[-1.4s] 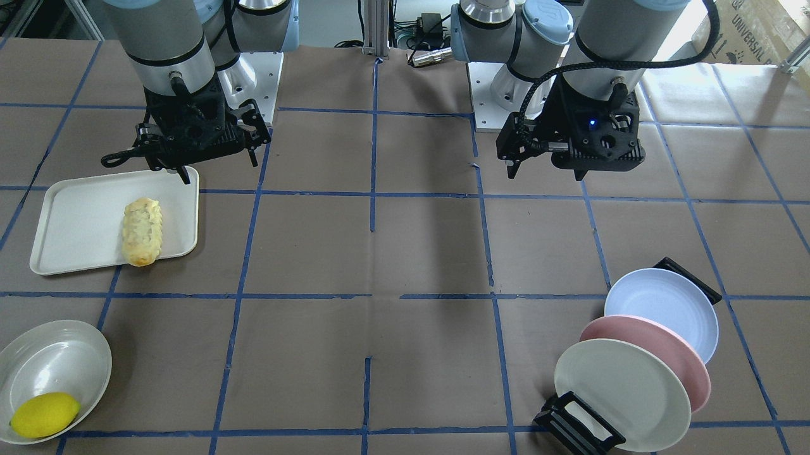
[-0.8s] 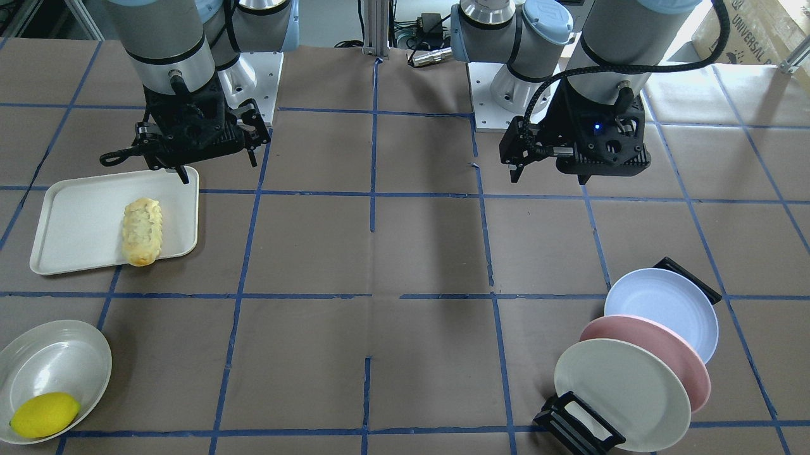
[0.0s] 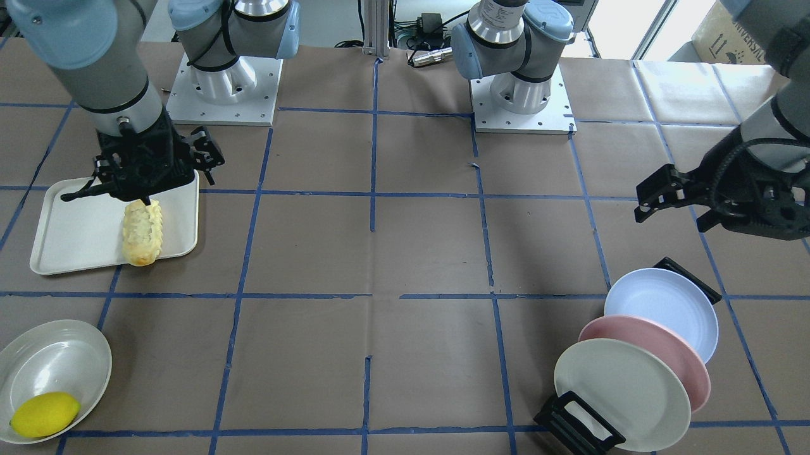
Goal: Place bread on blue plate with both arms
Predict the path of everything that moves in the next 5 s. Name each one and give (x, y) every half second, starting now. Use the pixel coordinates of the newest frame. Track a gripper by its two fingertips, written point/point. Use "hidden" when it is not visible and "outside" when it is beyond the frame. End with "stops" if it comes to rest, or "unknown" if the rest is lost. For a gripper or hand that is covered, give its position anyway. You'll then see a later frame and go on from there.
yellow bread loaf: (142, 231) (142, 231) (142, 231) (147, 232) (133, 229) (147, 215) (192, 194) (235, 178) (241, 177) (249, 189) (257, 208)
blue plate: (661, 316) (661, 316) (661, 316) (661, 316) (660, 315) (661, 304) (663, 284) (646, 255) (537, 234) (464, 245) (408, 272)
robot's left gripper: (695, 227)/(638, 218) (744, 268)/(695, 256) (759, 311)/(720, 299) (729, 333)/(698, 323) (709, 334)/(688, 328) (701, 329)/(698, 328) (721, 310)/(718, 309) (694, 261)/(690, 260) (587, 225)/(583, 224) (473, 245)/(468, 245) (423, 281)/(419, 281)
robot's right gripper: (210, 183)/(152, 201) (156, 211)/(103, 229) (158, 224)/(109, 240) (167, 227)/(125, 241) (141, 231)/(131, 235) (133, 218)/(126, 221) (177, 191)/(169, 193) (241, 170)/(233, 172) (249, 169)/(242, 170) (246, 170)/(239, 171) (250, 182)/(243, 183)

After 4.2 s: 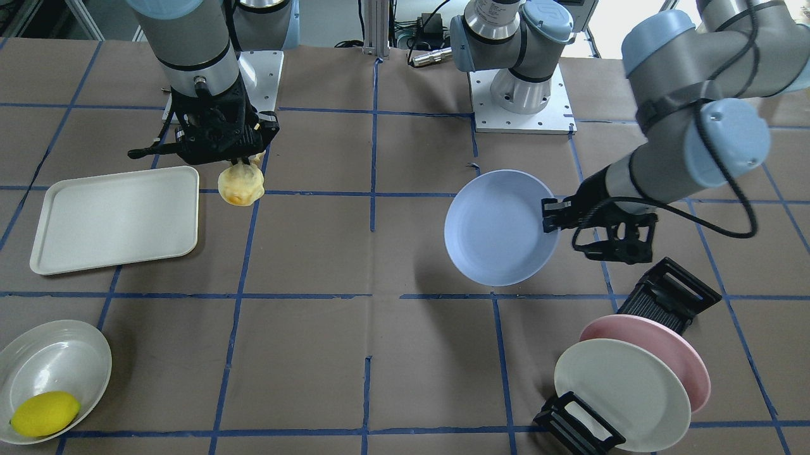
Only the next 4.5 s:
yellow bread loaf: (243, 177) (252, 196) (260, 214) (285, 242) (325, 279) (364, 316) (368, 308) stops
blue plate: (501, 227) (446, 254) (390, 281) (363, 295) stops
robot's left gripper: (548, 228)/(543, 228) (449, 259)/(445, 258) (416, 289)/(411, 288) (436, 295)/(402, 289) (527, 263)/(479, 259) (583, 205)/(529, 205) (592, 184)/(535, 185) (595, 177)/(536, 177) (600, 173)/(539, 174) (600, 163)/(539, 164)
robot's right gripper: (248, 169)/(241, 170) (246, 172)/(239, 173) (253, 191)/(246, 192) (291, 241)/(284, 243) (340, 293)/(334, 295) (363, 310)/(352, 314) (373, 302)/(329, 318) (321, 275)/(268, 292) (257, 208)/(193, 223) (248, 191)/(186, 204)

